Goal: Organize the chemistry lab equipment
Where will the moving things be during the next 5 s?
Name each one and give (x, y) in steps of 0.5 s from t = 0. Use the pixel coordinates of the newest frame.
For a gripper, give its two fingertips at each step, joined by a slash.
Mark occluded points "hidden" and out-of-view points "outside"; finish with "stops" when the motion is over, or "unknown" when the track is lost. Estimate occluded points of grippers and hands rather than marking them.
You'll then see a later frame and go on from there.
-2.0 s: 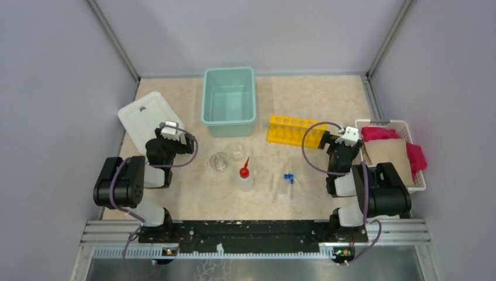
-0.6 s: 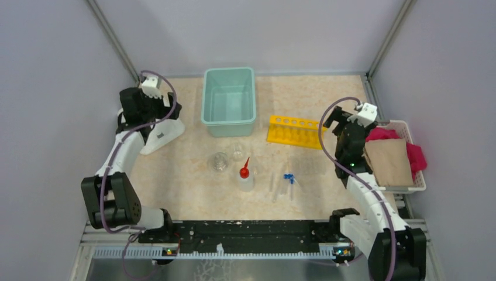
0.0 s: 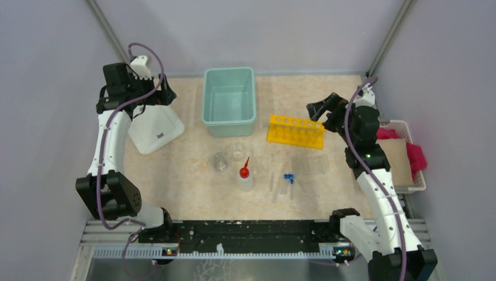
clear glass test tube: (277, 185) (277, 185) (277, 185) (278, 185) (273, 173) (264, 154) (254, 134) (230, 120) (225, 117) (225, 123) (228, 124)
robot's left gripper: (155, 94)/(175, 95) (157, 98)/(176, 99) (159, 104)/(178, 104) (167, 106)/(185, 107) (171, 109)/(189, 112) (178, 103)/(195, 107) (204, 117)/(215, 126) (219, 129)/(227, 138) (225, 131)/(229, 136) (225, 135)/(226, 137) (225, 135)/(226, 137)
robot's right gripper: (308, 105)/(327, 113) (272, 133)/(293, 137) (275, 161)/(288, 164) (276, 167)/(285, 169) (278, 169)/(283, 169) (276, 158)/(279, 158) (256, 110)/(259, 110) (231, 103)/(234, 103) (226, 100)/(229, 101) (222, 105)/(235, 108) (222, 113)/(226, 113)

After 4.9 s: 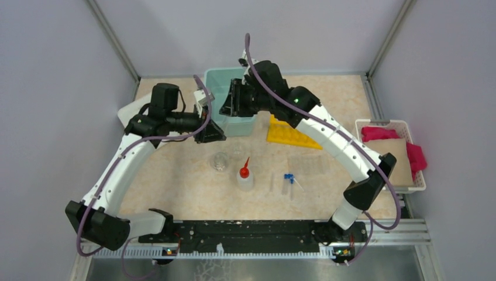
clear glass test tube: (226, 124) (241, 124) hidden hidden hidden hidden hidden hidden hidden hidden (281, 126)
robot's left gripper: (225, 135)/(226, 137) (219, 125)/(230, 137) (198, 115)/(213, 120) (188, 117)/(202, 120) stops
robot's right gripper: (221, 112)/(227, 111) (239, 105)/(242, 105) (296, 105)/(299, 105) (291, 99)/(294, 99) (289, 99)/(292, 99) (288, 102)/(292, 102) (287, 107)/(290, 107) (284, 108)/(287, 108) (283, 112)/(288, 112) (278, 114)/(288, 115) (282, 97)/(300, 101)

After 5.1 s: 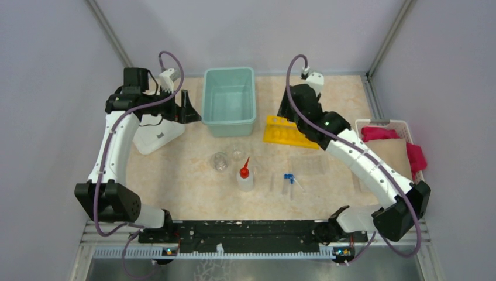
clear glass test tube: (272, 179) (272, 179) (272, 174) (272, 169) (267, 153) (247, 131) (225, 122) stops
robot's left gripper: (186, 114)/(201, 118) (186, 113)/(200, 118) (186, 114)/(200, 118) (188, 113)/(201, 119) (192, 114)/(203, 120) (218, 125)/(225, 134) (224, 125)/(229, 134) (226, 127)/(229, 131) (226, 128)/(226, 130) (225, 130)/(225, 132) (224, 132)/(225, 134)
robot's right gripper: (282, 106)/(297, 109) (270, 176)/(277, 176) (269, 185)/(275, 184) (274, 182)/(274, 182) (273, 154)/(273, 153) (244, 120)/(244, 120) (222, 119)/(222, 119) (221, 118)/(222, 118) (221, 120)/(227, 121) (220, 117)/(227, 118) (222, 115)/(225, 115)

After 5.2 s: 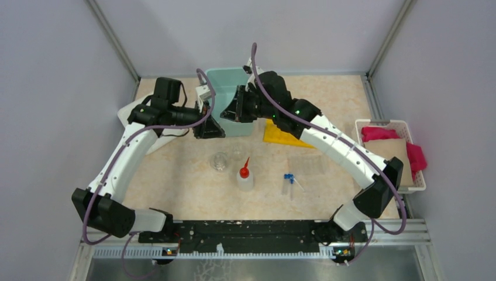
clear glass test tube: (224, 124) (235, 123) (246, 122) (253, 121) hidden hidden hidden hidden hidden hidden hidden
robot's left gripper: (224, 133)/(225, 135) (224, 135)/(225, 136) (223, 132)/(226, 140) (214, 121)/(226, 130) (206, 116)/(221, 125) stops
robot's right gripper: (223, 115)/(224, 115) (223, 115)/(227, 114) (223, 115)/(225, 115) (287, 115)/(290, 116) (313, 124)/(315, 124) (311, 121)/(313, 122) (309, 123)/(311, 124) (308, 125)/(310, 125) (307, 128)/(309, 129) (308, 135)/(310, 136) (311, 125)/(313, 125)

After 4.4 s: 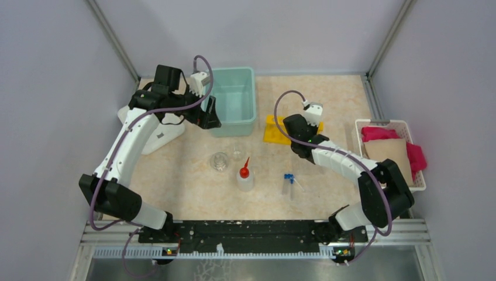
robot's right gripper: (307, 133)/(309, 133) (311, 126)/(312, 127) (310, 123)/(312, 124) (311, 123)/(313, 124) (312, 122)/(314, 123) (310, 124)/(312, 124) (308, 127)/(310, 127) (299, 128)/(313, 132) (287, 138)/(292, 138) (292, 173)/(298, 173) (298, 185)/(304, 186)

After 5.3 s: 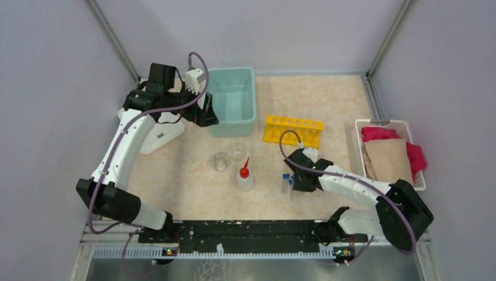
blue-capped tube: (297, 182) hidden hidden hidden hidden (218, 112) (218, 114) (218, 115) hidden hidden hidden
blue-capped tube: (283, 185) (280, 184) (278, 184) (272, 184) (268, 184) stops
robot's left gripper: (203, 112)/(218, 121) (203, 112)/(218, 121) (203, 112)/(218, 121) (212, 117)/(222, 129) (218, 118)/(225, 129) (221, 121)/(224, 126) (222, 126)/(223, 127) (221, 126)/(222, 128) (215, 120)/(224, 132) (211, 119)/(223, 129) (210, 118)/(221, 128)
robot's right gripper: (297, 187)/(303, 188) (295, 184)/(297, 184) (289, 175)/(290, 175) (259, 125)/(261, 125) (223, 115)/(224, 115) (216, 113)/(217, 113) (215, 103)/(223, 105) (215, 107)/(220, 108) (246, 118)/(247, 118) (304, 141)/(306, 141) (300, 145)/(301, 146)

